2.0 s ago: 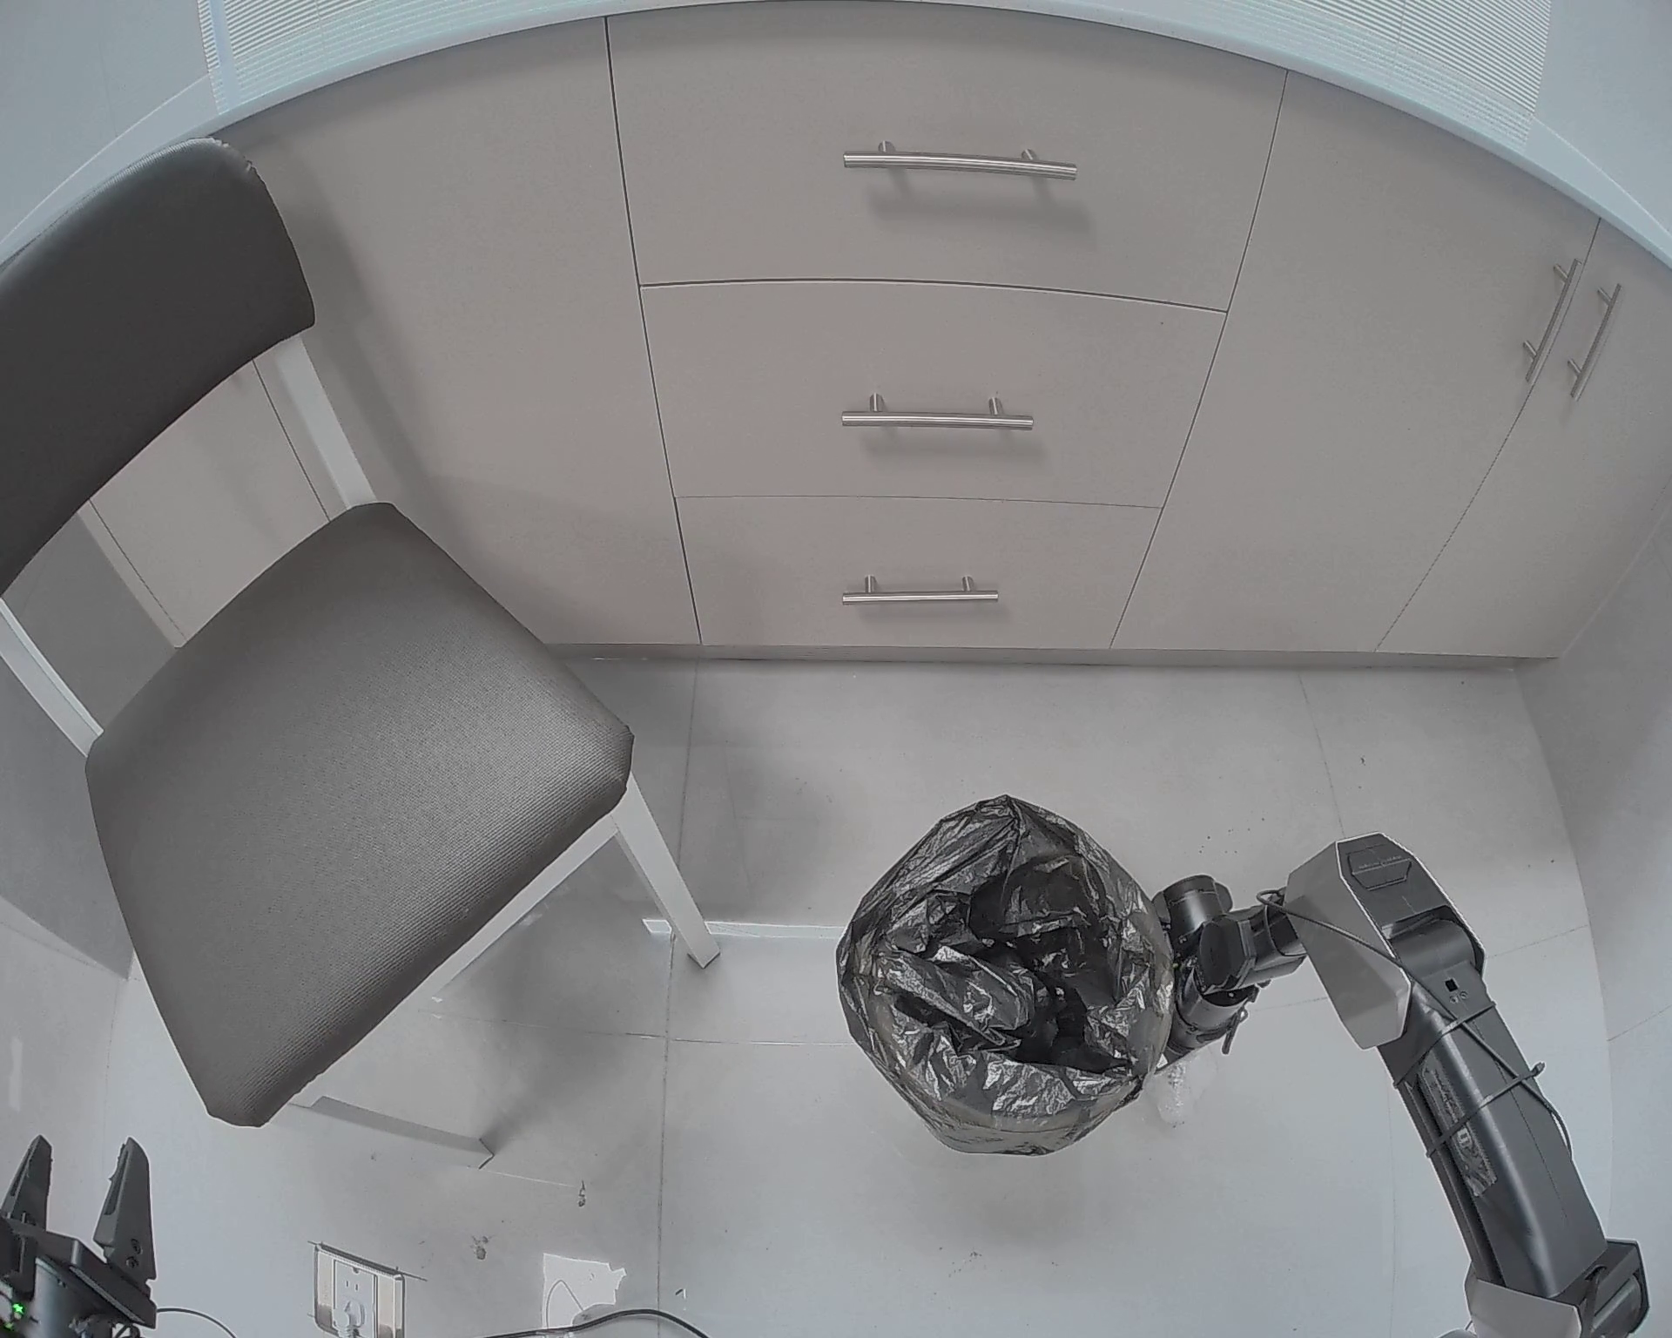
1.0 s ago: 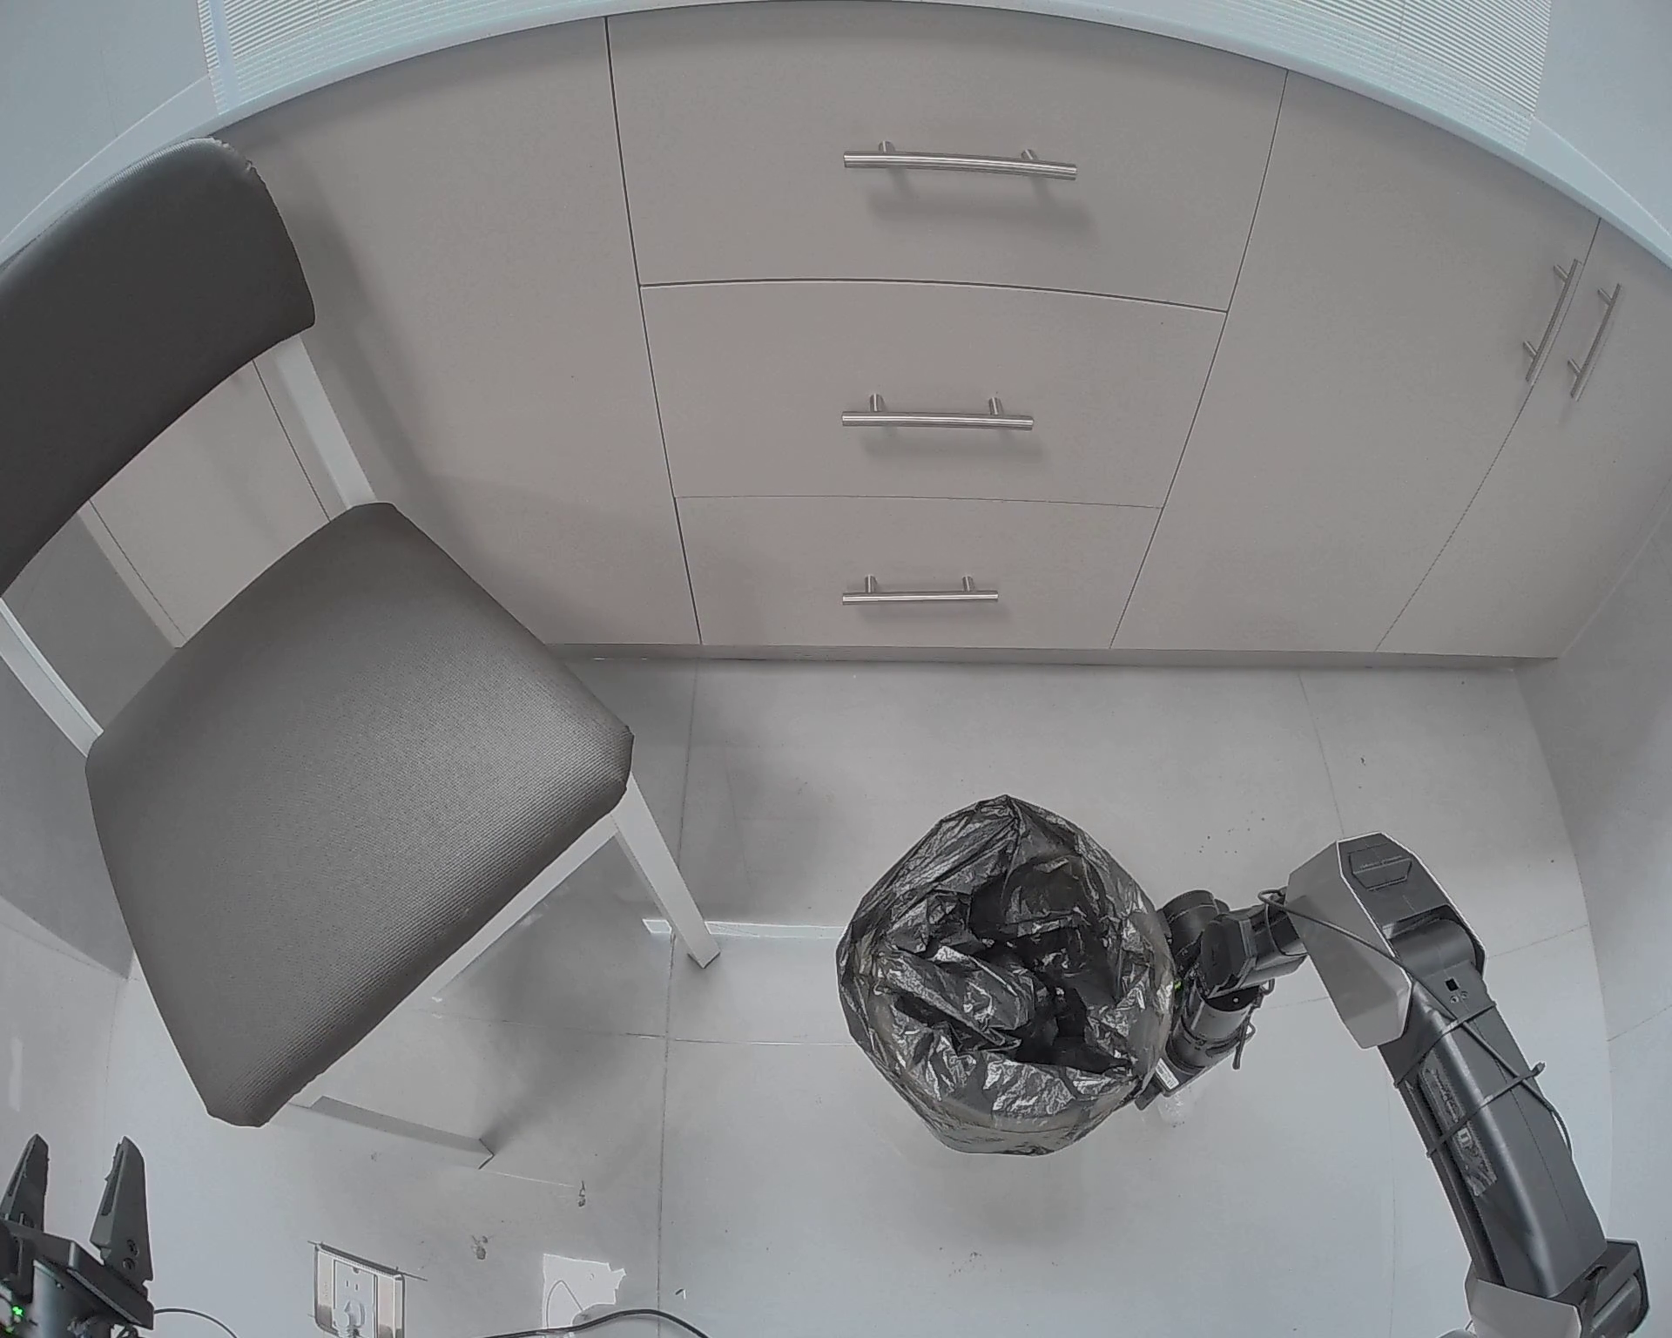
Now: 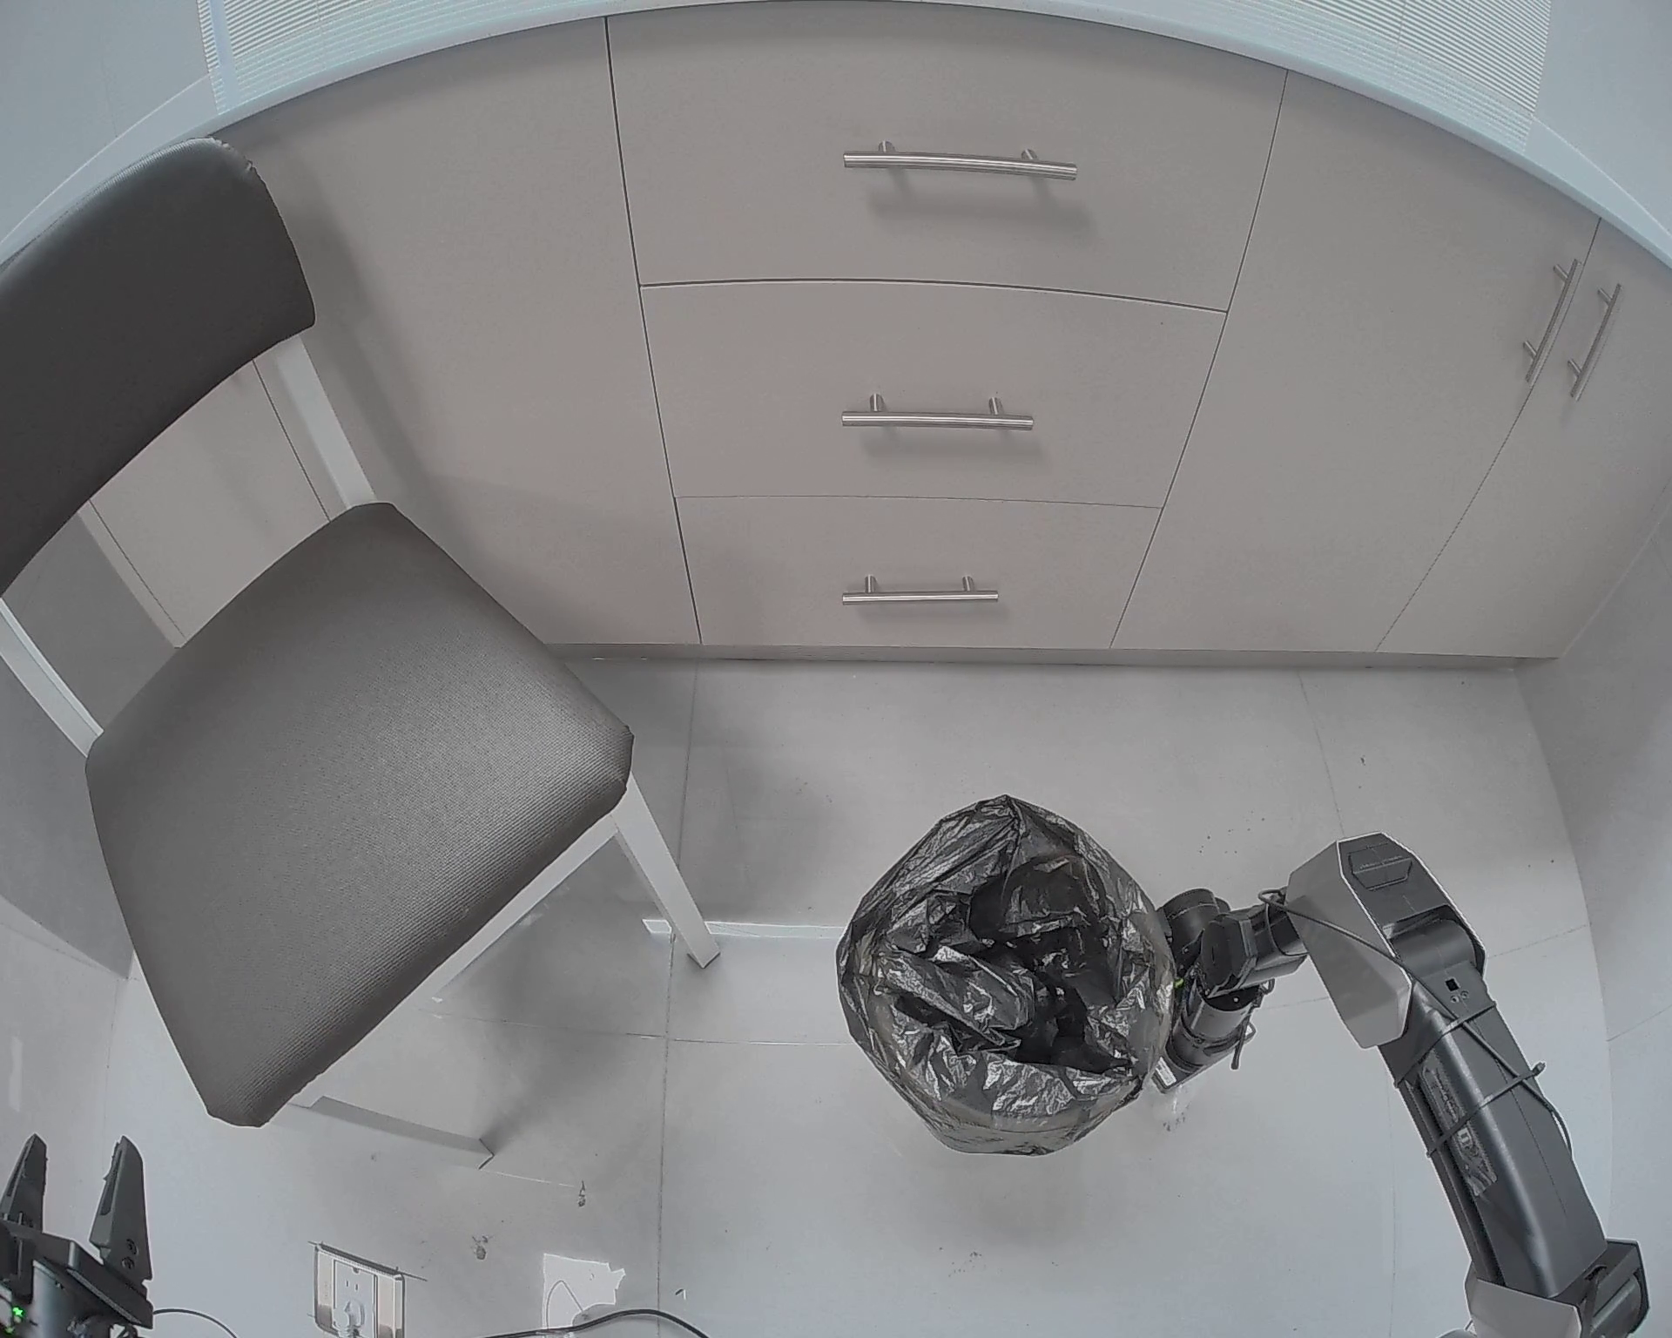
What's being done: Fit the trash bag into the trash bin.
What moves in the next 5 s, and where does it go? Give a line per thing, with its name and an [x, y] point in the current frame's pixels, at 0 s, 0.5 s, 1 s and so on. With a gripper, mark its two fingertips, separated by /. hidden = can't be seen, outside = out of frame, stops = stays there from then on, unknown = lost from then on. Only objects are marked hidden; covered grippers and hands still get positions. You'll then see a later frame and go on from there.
crumpled white tissue: [1168, 1092] [1191, 1035] [1215, 857] [1153, 930] [1028, 978] [984, 986] [964, 988] [982, 970] hidden hidden hidden
robot's left gripper: [40, 1144]/[127, 1146] [35, 1141]/[127, 1148] [23, 1131]/[125, 1148] [24, 1132]/[121, 1144] [28, 1128]/[129, 1147] [29, 1127]/[125, 1141] [36, 1120]/[152, 1160] [35, 1116]/[157, 1165] [16, 1117]/[131, 1148] [53, 1119]/[178, 1179] [54, 1121]/[174, 1175]
robot's right gripper: [1174, 1082]/[1197, 1068] [1200, 1035]/[1224, 1022] [1220, 853]/[1248, 839] [1161, 903]/[1190, 875] [1037, 977]/[1065, 945] [981, 983]/[1010, 953] [960, 961]/[990, 932] [974, 934]/[1001, 904] [975, 934]/[1002, 905] [974, 934]/[1001, 905] [950, 965]/[1036, 871]

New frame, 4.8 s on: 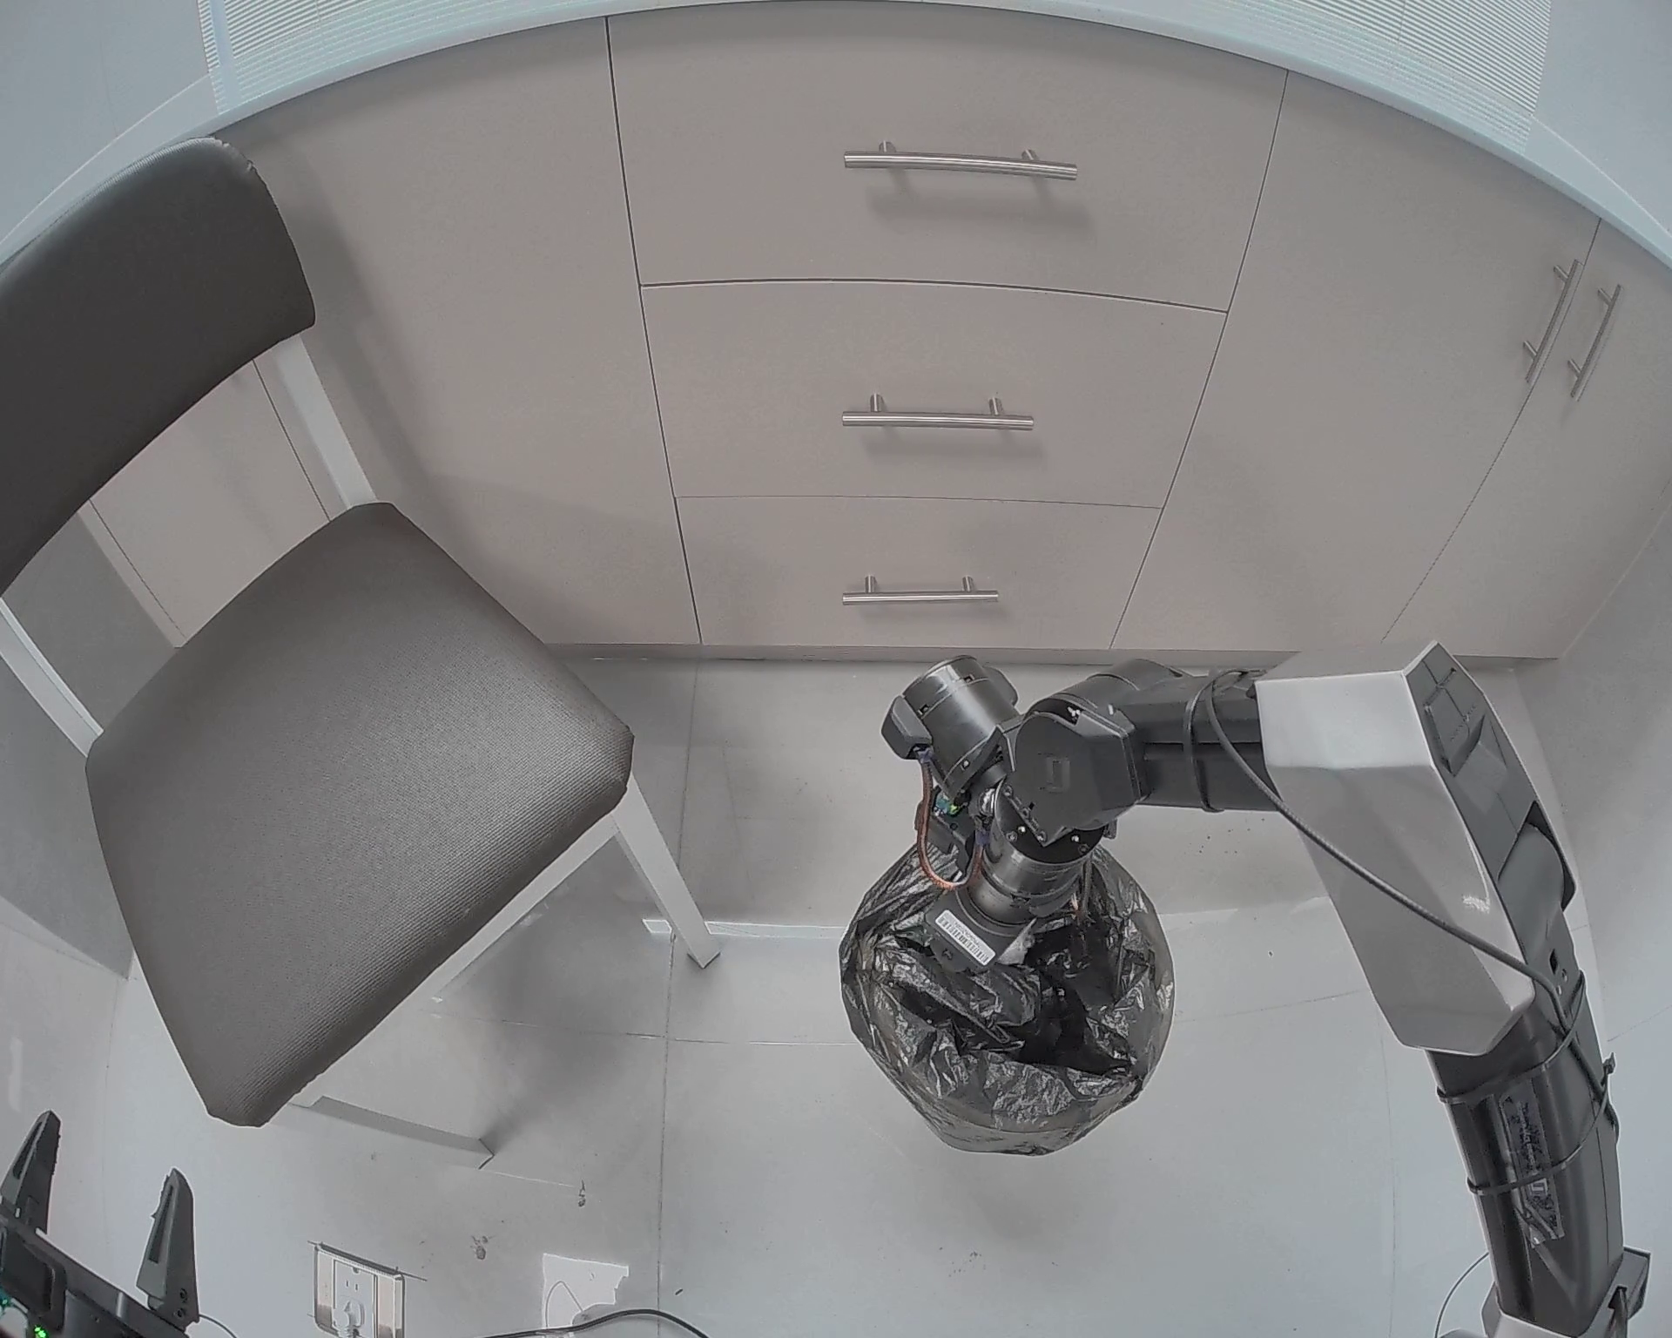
robot's right gripper: [958, 955]/[1029, 878] [947, 970]/[1032, 875] [933, 975]/[1017, 882] [946, 950]/[1032, 853] [1012, 859]/[1110, 745] [1219, 760]/[1319, 613] [1568, 578]/[1653, 469] outside stops

